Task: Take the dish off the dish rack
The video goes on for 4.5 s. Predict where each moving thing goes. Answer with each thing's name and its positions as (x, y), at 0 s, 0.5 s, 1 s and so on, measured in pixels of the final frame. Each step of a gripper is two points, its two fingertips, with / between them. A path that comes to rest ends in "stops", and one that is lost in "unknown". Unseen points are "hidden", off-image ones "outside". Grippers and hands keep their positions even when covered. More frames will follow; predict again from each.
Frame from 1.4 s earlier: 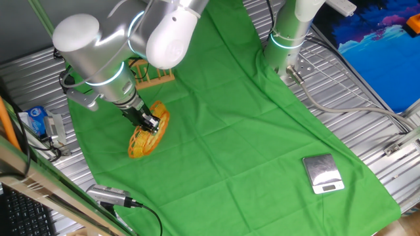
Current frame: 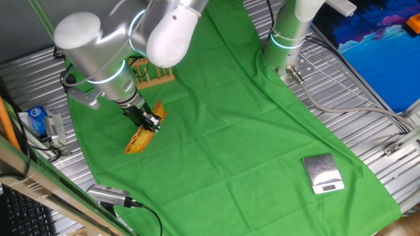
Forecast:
orange oval wicker dish: (146, 128) (146, 127) (145, 127) (146, 127) (148, 131) (149, 136) (158, 142) (165, 147) stops
gripper: (155, 132)/(152, 131) (155, 131)/(152, 130) (155, 129)/(152, 128) (156, 129)/(153, 128) (159, 138)/(156, 136) (159, 140)/(156, 138) (163, 141)/(153, 137) (164, 138)/(150, 133) (162, 134)/(154, 132) (158, 133)/(158, 133)

